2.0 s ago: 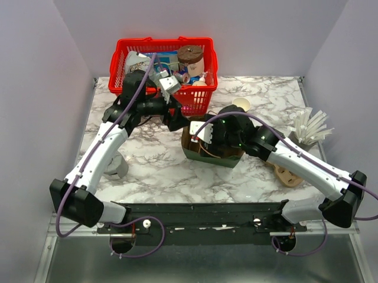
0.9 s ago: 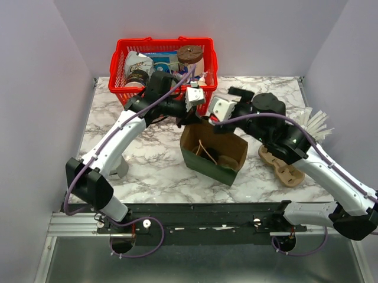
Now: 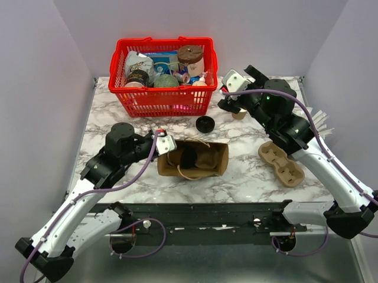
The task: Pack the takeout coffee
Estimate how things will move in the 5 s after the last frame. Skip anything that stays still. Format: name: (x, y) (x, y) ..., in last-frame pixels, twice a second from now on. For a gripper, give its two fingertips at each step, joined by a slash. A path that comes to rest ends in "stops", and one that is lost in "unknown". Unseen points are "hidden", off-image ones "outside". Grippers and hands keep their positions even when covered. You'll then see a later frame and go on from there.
green paper bag: (193, 158) (191, 159) (193, 162) (192, 161) (192, 159) (190, 160) (193, 159) (195, 157) (192, 154) (191, 154) (190, 150)
coffee cup with black lid: (187, 157) (186, 160) (186, 164) (184, 164) (185, 165) hidden hidden hidden hidden hidden hidden
brown pulp cup carrier: (196, 157) (196, 160) (196, 165) (194, 165) (193, 165) (190, 163) hidden hidden hidden hidden hidden
robot's right gripper: (227, 92)/(244, 71) (221, 118)/(224, 104) (205, 144)/(202, 136) (202, 118)/(201, 104) (197, 152)/(195, 147) (190, 167)/(185, 159) (193, 165)/(182, 150) (193, 163)/(183, 152) (194, 159)/(185, 150) (191, 154)/(185, 147) (195, 148)/(192, 142)

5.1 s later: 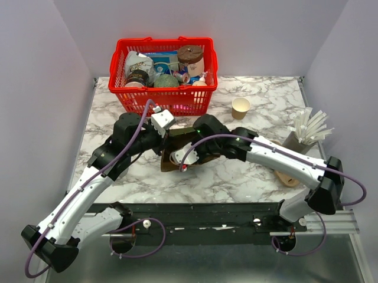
green paper bag: (190, 149) (190, 140) (190, 134) (186, 134) (180, 135) (176, 136) stops
coffee cup with black lid: hidden (191, 134) (211, 130) (218, 138) (219, 151) (219, 161) (221, 166) stops
brown pulp cup carrier: hidden (188, 146) (185, 141) (182, 142) (177, 145) (173, 146) stops
robot's left gripper: (176, 137)/(176, 137) (175, 132)/(175, 132) (171, 125)/(171, 125) (170, 127)/(170, 127) (156, 125)/(156, 125) (154, 125)/(154, 125) (154, 127)/(154, 127) (156, 126)/(159, 127) (156, 122)/(160, 125) stops
robot's right gripper: (197, 145)/(194, 139) (203, 141)/(201, 134) (226, 125)/(227, 118) (235, 145)/(236, 141) (231, 144)/(232, 141) (226, 158)/(228, 157) (227, 160)/(231, 159) (230, 153)/(235, 143) (230, 166)/(223, 147) (228, 168)/(217, 151) (227, 168)/(215, 153)

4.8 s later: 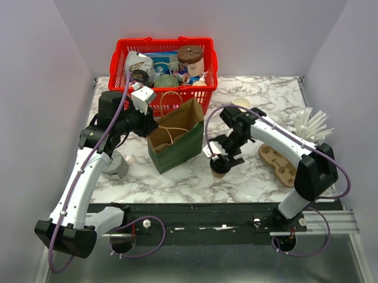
coffee cup with black lid: (220, 166) (220, 165) (220, 164) (221, 153) (214, 117) (200, 95) (186, 107) (182, 114) (183, 113) (184, 113) hidden
robot's left gripper: (154, 122)/(158, 124) (154, 122)/(158, 124) (154, 122)/(158, 124) (151, 112)/(165, 124) (153, 88)/(168, 105) (155, 92)/(168, 106) (148, 105)/(162, 118) (147, 109)/(161, 121) (160, 117)/(168, 129) (174, 129)/(174, 129) (190, 152)/(190, 152)
robot's right gripper: (228, 168)/(216, 153) (227, 169)/(215, 155) (226, 168)/(215, 156) (225, 159)/(216, 145) (221, 124)/(220, 105) (201, 94)/(206, 76) (192, 109)/(195, 91) (186, 117)/(188, 99) (185, 118)/(188, 101) (185, 117)/(189, 101) (184, 120)/(189, 105)

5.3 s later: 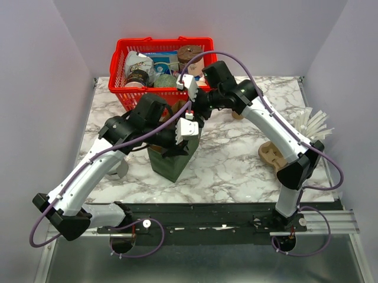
green paper bag: (175, 142) (180, 146) (185, 150) (188, 150) (185, 149) (185, 149) (187, 147) (192, 142) (193, 139) (190, 140) (195, 139)
robot's left gripper: (189, 150)/(189, 154) (176, 129)/(179, 142) (155, 118)/(166, 133) (170, 120)/(180, 133) (172, 128)/(181, 140) (167, 133)/(175, 140) (175, 134)/(175, 134) (183, 132)/(183, 132) (182, 130)/(182, 130) (182, 126)/(182, 126) (184, 126)/(184, 126)
robot's right gripper: (186, 125)/(191, 110) (185, 140)/(189, 125) (192, 140)/(193, 124) (199, 144)/(193, 127) (193, 137)/(189, 120) (193, 138)/(190, 120) (194, 140)/(192, 123) (205, 144)/(197, 128) (205, 143)/(197, 126) (200, 146)/(192, 129) (196, 144)/(188, 128)

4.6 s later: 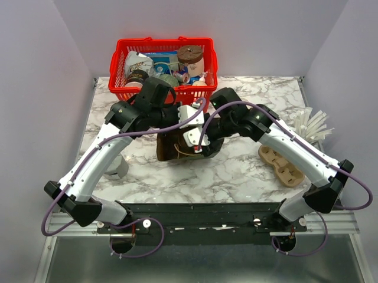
green paper bag: (190, 140) (197, 139) (197, 145) (195, 153) (195, 152) stops
robot's left gripper: (183, 125)/(183, 125) (184, 126)/(184, 126) (182, 131)/(182, 131) (182, 139)/(182, 139) (184, 141)/(184, 141) (185, 139)/(185, 139) (183, 135)/(183, 136) (184, 134)/(185, 137) (185, 130)/(186, 138) stops
robot's right gripper: (199, 146)/(191, 129) (196, 144)/(188, 128) (201, 152)/(193, 137) (206, 150)/(197, 136) (209, 153)/(200, 138) (209, 155)/(201, 141) stops

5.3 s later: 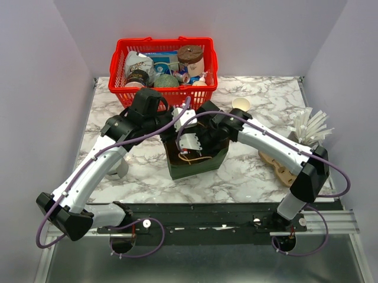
white wrapped straw: (303, 130) (303, 130) (303, 130) (303, 130) (303, 130) (303, 130) (303, 130) (303, 130) (304, 129) (305, 123) (306, 117)
robot's left gripper: (183, 126)/(185, 135) (183, 123)/(186, 132) (178, 109)/(187, 124) (163, 78)/(178, 93) (163, 74)/(178, 88) (166, 79)/(180, 92) (166, 80)/(180, 93) stops
robot's right gripper: (207, 157)/(200, 140) (207, 155)/(201, 136) (202, 146)/(198, 126) (198, 119)/(199, 95) (274, 90)/(287, 80) (291, 125)/(301, 121) (297, 127)/(305, 123) (299, 128)/(307, 125) (301, 129)/(308, 126) (299, 127)/(302, 126) (315, 94)/(315, 94)

